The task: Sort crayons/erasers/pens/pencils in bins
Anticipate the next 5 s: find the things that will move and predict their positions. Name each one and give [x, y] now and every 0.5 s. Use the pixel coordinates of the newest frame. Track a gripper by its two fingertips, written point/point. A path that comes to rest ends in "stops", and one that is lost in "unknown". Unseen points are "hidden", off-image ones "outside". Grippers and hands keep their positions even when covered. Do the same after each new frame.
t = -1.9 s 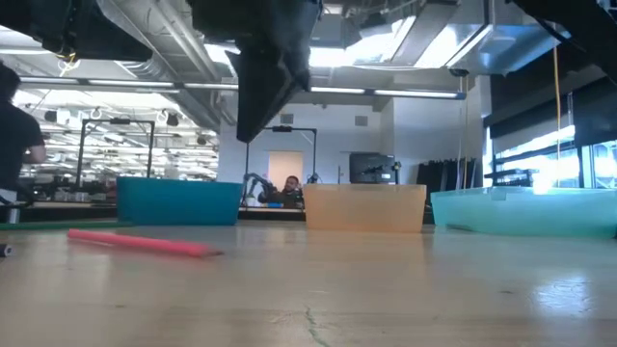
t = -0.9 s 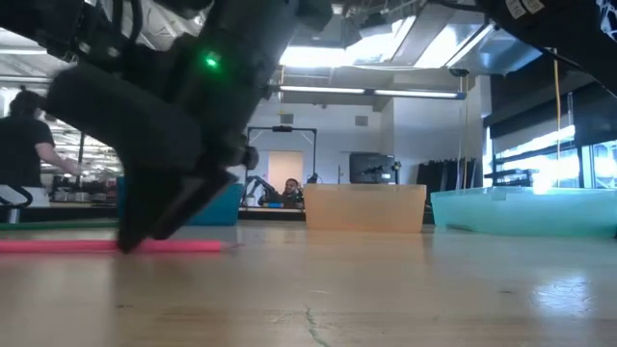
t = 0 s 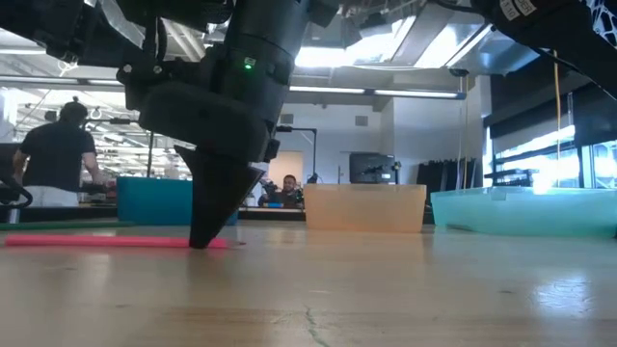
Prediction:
pink pencil: [122, 241] [233, 156] [303, 128] [331, 143] hidden hidden hidden hidden hidden hidden hidden
robot's left gripper: [150, 65]/[155, 63] [150, 67]/[154, 65] [149, 71]/[153, 69] [148, 75]/[151, 73] [142, 95]/[144, 94] [143, 94]/[146, 92] [143, 93]/[146, 91] [143, 92]/[146, 90] [143, 94]/[146, 93] [142, 108]/[146, 107] [144, 103]/[148, 103]
robot's right gripper: [207, 259]/[209, 257] [275, 158]/[277, 157] [327, 126]/[329, 125] [345, 143]/[347, 142] [377, 192]/[379, 191] [376, 210]/[379, 209] [365, 209]/[378, 207] [331, 174]/[349, 175] [215, 72]/[230, 87] [128, 133]/[149, 140] [71, 195]/[97, 189]

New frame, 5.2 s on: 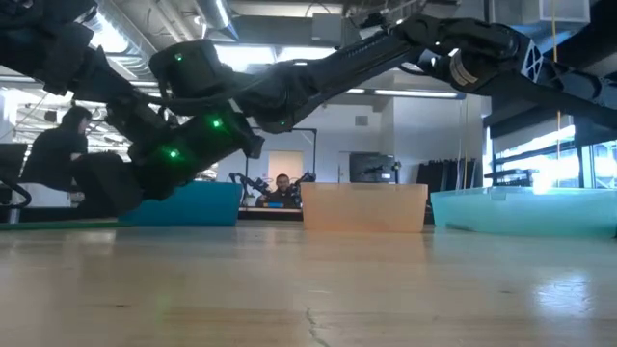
green pencil: [66, 225] [66, 225] [58, 226] [45, 229] [43, 229] [47, 229] [86, 232] [87, 233] [84, 233] [86, 234] [102, 235]
robot's left gripper: [144, 102]/[149, 101] [144, 102]/[149, 102] [144, 102]/[149, 101] [144, 104]/[148, 104] [145, 100]/[149, 99] [145, 100]/[149, 99] [145, 101]/[149, 101] [145, 100]/[150, 99] [145, 80]/[149, 76] [144, 76]/[148, 72] [139, 66]/[142, 61]
robot's right gripper: [81, 207]/[104, 200] [115, 206]/[128, 205] [122, 223]/[128, 222] [58, 212]/[72, 213] [44, 218]/[74, 217] [71, 246]/[76, 245] [156, 276]/[160, 274] [130, 254]/[144, 247] [108, 241]/[123, 239] [133, 247]/[134, 247] [190, 151]/[190, 151]

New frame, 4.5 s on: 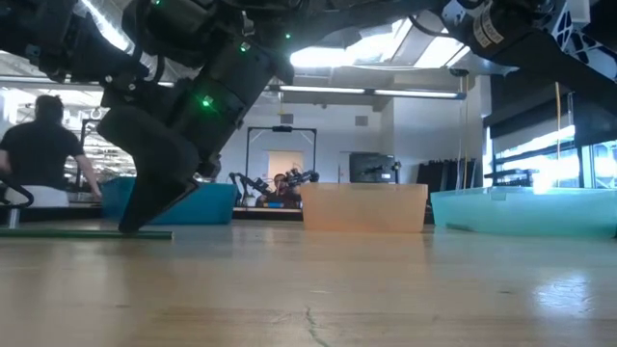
green pencil: [86, 234] [102, 235] [118, 236] [139, 237] [164, 237] [188, 238] [186, 239] [184, 239] [178, 240] [166, 240] [207, 187]
robot's left gripper: [144, 76]/[148, 72] [139, 66]/[142, 61] [139, 62]/[142, 58] [139, 63]/[141, 58] stops
robot's right gripper: [133, 247]/[134, 247] [190, 151]/[190, 151] [181, 205]/[188, 205] [216, 250]/[223, 247] [224, 251]/[225, 250] [276, 191]/[276, 191] [202, 211]/[209, 212] [217, 255]/[224, 252] [220, 257]/[221, 257] [208, 255]/[209, 254] [233, 231]/[233, 230]

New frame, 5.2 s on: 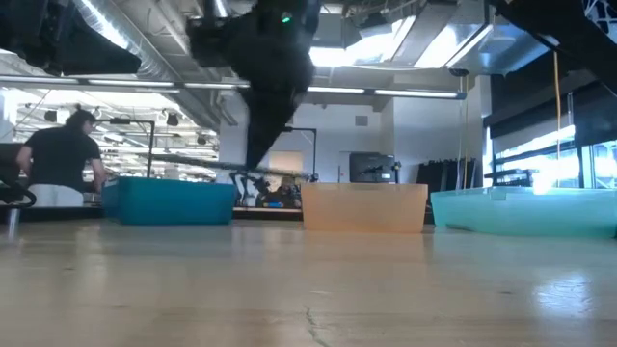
green pencil: [224, 166] [251, 206] [271, 231] [280, 231] [280, 231] [278, 232] hidden hidden hidden hidden hidden
robot's right gripper: [250, 172]/[250, 172] [315, 110]/[316, 110] [284, 192]/[289, 191] [299, 236]/[301, 230] [300, 240]/[302, 239] [306, 258]/[307, 258] [302, 187]/[303, 187] [340, 134]/[341, 134] [380, 200]/[381, 199] [366, 205]/[374, 202] [262, 125]/[278, 130]

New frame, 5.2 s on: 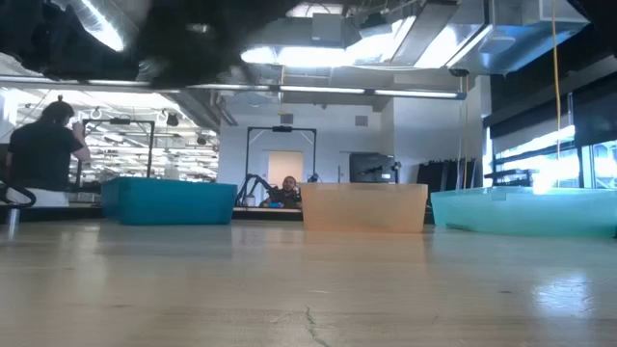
black pen: hidden hidden [7, 251] [26, 246] [187, 234] [211, 233] [235, 232] [241, 231] [248, 227] [259, 231] [253, 234]
robot's left gripper: [137, 75]/[139, 71] [144, 83]/[148, 82] [143, 88]/[146, 87] stops
robot's right gripper: [129, 78]/[155, 94] outside outside [36, 288]/[44, 285] [236, 191]/[236, 191] [245, 165]/[249, 164] [242, 222]/[259, 218] [240, 231]/[250, 229] [252, 245]/[253, 245] [295, 145]/[295, 145] [282, 143]/[288, 144]

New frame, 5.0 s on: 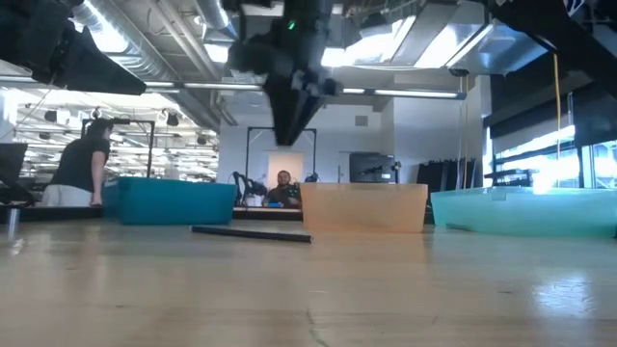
black pen: [253, 234] [253, 234] [245, 235] [242, 229] [246, 200] [291, 134] [264, 228] [264, 228] [262, 228] [249, 229] [291, 232]
robot's right gripper: [282, 143]/[288, 144] [264, 225]/[272, 223] [274, 255]/[281, 253] [273, 263]/[275, 262] [263, 226]/[264, 226] [346, 77]/[346, 77] [313, 151]/[321, 151] [235, 200]/[253, 205] [254, 239]/[270, 239] [277, 256]/[281, 255] [314, 172]/[314, 172]

